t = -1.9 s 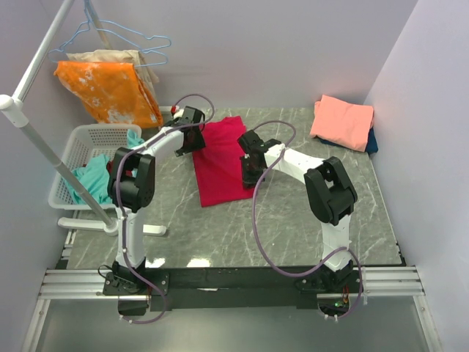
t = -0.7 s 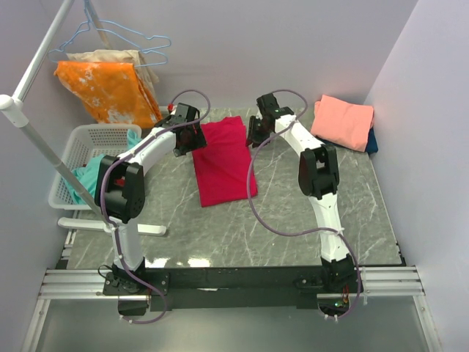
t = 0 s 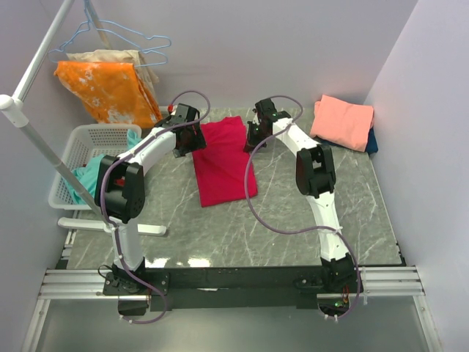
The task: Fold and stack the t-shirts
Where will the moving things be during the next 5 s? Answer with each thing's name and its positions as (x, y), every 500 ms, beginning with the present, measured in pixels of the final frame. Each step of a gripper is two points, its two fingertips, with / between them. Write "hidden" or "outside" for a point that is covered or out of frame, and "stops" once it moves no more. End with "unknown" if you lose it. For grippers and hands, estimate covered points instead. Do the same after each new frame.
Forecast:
robot's left gripper: (186, 155)/(202, 148) (185, 156)/(202, 150) (186, 156)/(203, 149) (188, 154)/(205, 148) (189, 159)/(206, 153) (198, 186)/(215, 179) (198, 198)/(213, 187) (202, 203)/(214, 193) (204, 204)/(214, 196) (204, 200)/(214, 192) (204, 198)/(212, 192)
robot's right gripper: (244, 151)/(244, 151) (245, 149)/(245, 149) (245, 135)/(245, 135) (243, 127)/(249, 129) (249, 140)/(257, 142) (265, 162)/(273, 165) (268, 180)/(277, 183) (262, 181)/(271, 184) (261, 184)/(270, 187) (257, 180)/(265, 183) (254, 185)/(258, 186)

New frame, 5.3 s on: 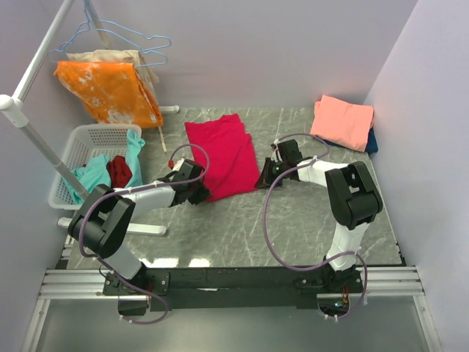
red t-shirt: (224, 155) (228, 166) (225, 185) (226, 179) (227, 175) (226, 171) (226, 164) stops
robot's left gripper: (207, 197)/(210, 194) (204, 200)/(204, 200) (192, 218)/(192, 218) (188, 196)/(188, 196) (196, 168)/(196, 168) (196, 149)/(196, 149) (197, 143)/(202, 141) (182, 130)/(199, 122) (195, 142)/(211, 136) (201, 145)/(216, 140) (196, 132)/(211, 127)
robot's right gripper: (256, 186)/(256, 186) (258, 199)/(258, 199) (251, 218)/(251, 218) (253, 200)/(253, 200) (258, 170)/(258, 170) (252, 154)/(252, 154) (252, 149)/(254, 149) (254, 141)/(260, 144) (241, 164)/(247, 165) (245, 178)/(250, 179) (248, 181)/(253, 182)

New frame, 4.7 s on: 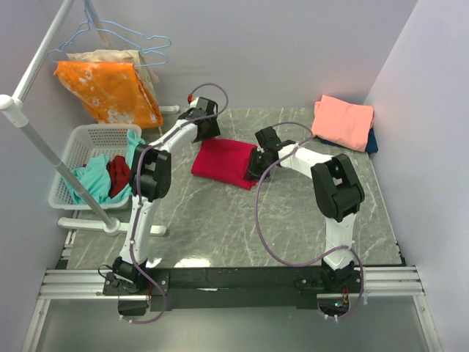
robot's left gripper: (199, 139)/(214, 135) (191, 130)/(207, 124) (201, 133)/(217, 129) (207, 138)/(214, 137) (206, 150)/(211, 149) (207, 145)/(213, 143) (207, 143)/(213, 141) (201, 141)/(208, 140) (197, 139)/(205, 137) (180, 130)/(194, 126) (165, 147)/(187, 138)
robot's right gripper: (245, 178)/(250, 180) (251, 183)/(256, 184) (247, 153)/(251, 154) (249, 150)/(251, 151) (250, 154)/(252, 155) (251, 156)/(253, 157) (250, 157)/(252, 158) (253, 160)/(255, 160) (254, 160)/(255, 161) (259, 161)/(265, 164) (258, 165)/(268, 170)

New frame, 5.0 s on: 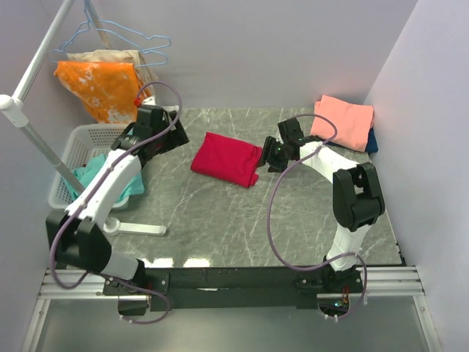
red t-shirt: (226, 159) (226, 159) (226, 159) (226, 159) (226, 159) (226, 159) (226, 159) (226, 157) (226, 154) (226, 151) (245, 133)
robot's left gripper: (164, 147)/(187, 138) (164, 157)/(186, 146) (163, 165)/(186, 154) (164, 169)/(187, 159) (163, 172)/(187, 163) (163, 179)/(187, 169) stops
robot's right gripper: (257, 165)/(268, 170) (255, 166)/(266, 170) (254, 170)/(269, 176) (251, 170)/(268, 176) (251, 172)/(269, 178) (247, 171)/(266, 177) (240, 166)/(256, 172) (238, 166)/(244, 169) (242, 170)/(242, 170) (245, 152)/(245, 152) (263, 130)/(263, 130)

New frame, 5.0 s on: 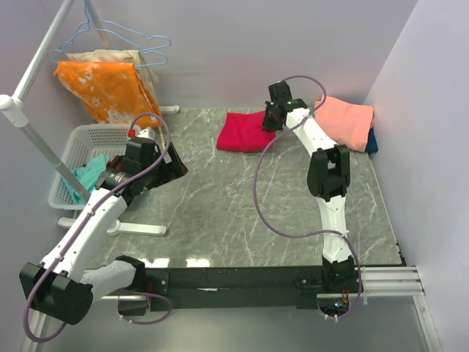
red t-shirt: (247, 132) (292, 119) (328, 113) (336, 112) (341, 111) (346, 111) (346, 105) (342, 113) (342, 117) stops
robot's left gripper: (164, 179)/(187, 169) (165, 176)/(188, 167) (173, 173)/(196, 165) (179, 174)/(203, 167) (183, 174)/(207, 167) (185, 174)/(209, 168) (187, 174)/(212, 168) (189, 175)/(214, 169) (188, 174)/(213, 169) (181, 177)/(206, 171) (167, 173)/(193, 167)
robot's right gripper: (265, 129)/(265, 129) (304, 118)/(304, 118) (349, 108)/(349, 108) (359, 109)/(359, 109) (367, 108)/(367, 108) (374, 111)/(374, 111) (370, 95)/(370, 95) (367, 114)/(367, 114) (360, 119)/(373, 130) (306, 96)/(328, 108) (269, 156)/(289, 159)

